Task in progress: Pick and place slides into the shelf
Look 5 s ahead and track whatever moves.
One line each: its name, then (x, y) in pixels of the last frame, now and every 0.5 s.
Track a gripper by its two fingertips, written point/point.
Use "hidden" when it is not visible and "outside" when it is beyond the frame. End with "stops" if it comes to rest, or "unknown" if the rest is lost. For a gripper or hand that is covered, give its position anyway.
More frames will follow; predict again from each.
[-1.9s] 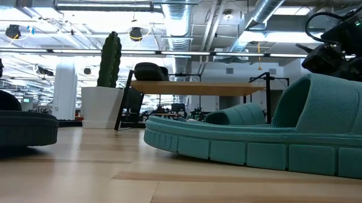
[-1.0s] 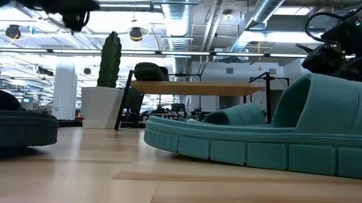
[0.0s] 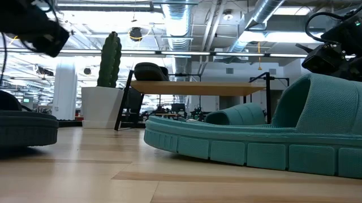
black slide sandal: (8, 122) (8, 122) (8, 122) (20, 121) (39, 119) (49, 120) (48, 123) stops
robot's left gripper: (49, 29)/(49, 29) outside outside outside (9, 115)/(9, 115) (48, 105)/(48, 105) (43, 108)/(43, 108) (48, 75)/(48, 75) (63, 73)/(63, 73) (64, 74)/(59, 74) (62, 51)/(43, 30)

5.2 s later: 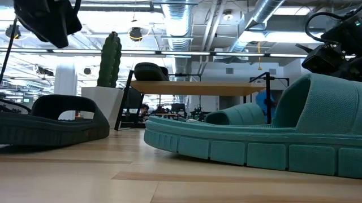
black slide sandal: (48, 123) (48, 124) (48, 125) (47, 124) (45, 123) (41, 121) (74, 115) (118, 70) (157, 28) (190, 14) (195, 8)
robot's left gripper: (66, 49)/(48, 26) (18, 142)/outside (31, 158)/(7, 165) (29, 165)/(25, 167) (29, 167)/(29, 167) (35, 153)/(35, 153) (86, 116)/(86, 117) (110, 56)/(110, 56) outside outside outside

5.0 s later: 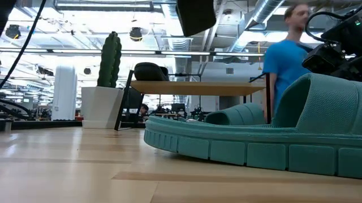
black slide sandal: (195, 8) (192, 25) (185, 38) (186, 42) (185, 42) (188, 42) (188, 47) (183, 38) (177, 21) (173, 15) (175, 35)
robot's left gripper: outside (190, 11)/(190, 11) (185, 29)/(185, 29) (185, 29)/(185, 29) (181, 31)/(181, 31) (185, 30)/(185, 30) (184, 36)/(184, 36) (182, 37)/(182, 37) (175, 17)/(175, 17) outside (172, 22)/(172, 22)

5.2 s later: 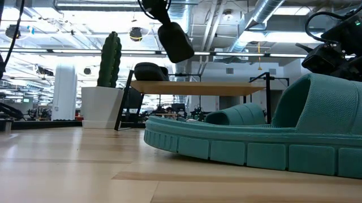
black slide sandal: (176, 42) (177, 44) (181, 51) (184, 61) (183, 66) (178, 75) stops
robot's left gripper: (171, 28)/(171, 28) (171, 31)/(171, 31) (181, 46)/(181, 46) (184, 53)/(184, 53) (184, 56)/(184, 56) (177, 74)/(177, 74) (175, 78)/(175, 78) (174, 77)/(175, 80) (173, 76)/(173, 83) stops

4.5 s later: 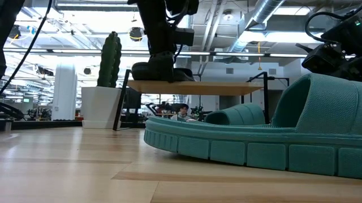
robot's left gripper: (172, 76)/(171, 83) (172, 75)/(171, 82) (173, 75)/(172, 82) (173, 75)/(172, 82) (172, 74)/(172, 82) (172, 75)/(172, 82) (173, 76)/(172, 83) (172, 72)/(172, 80) (173, 77)/(172, 87) (171, 70)/(170, 83) (145, 70)/(141, 82)

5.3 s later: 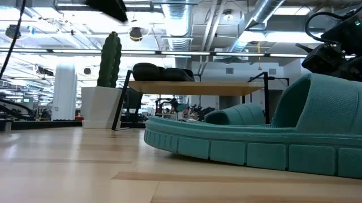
robot's left gripper: (126, 15)/(128, 27) outside outside outside outside outside outside outside outside (162, 2)/(162, 3) outside
robot's right gripper: (306, 120)/(288, 124) (307, 120)/(289, 124) (316, 121)/(291, 122) (329, 121)/(296, 119) stops

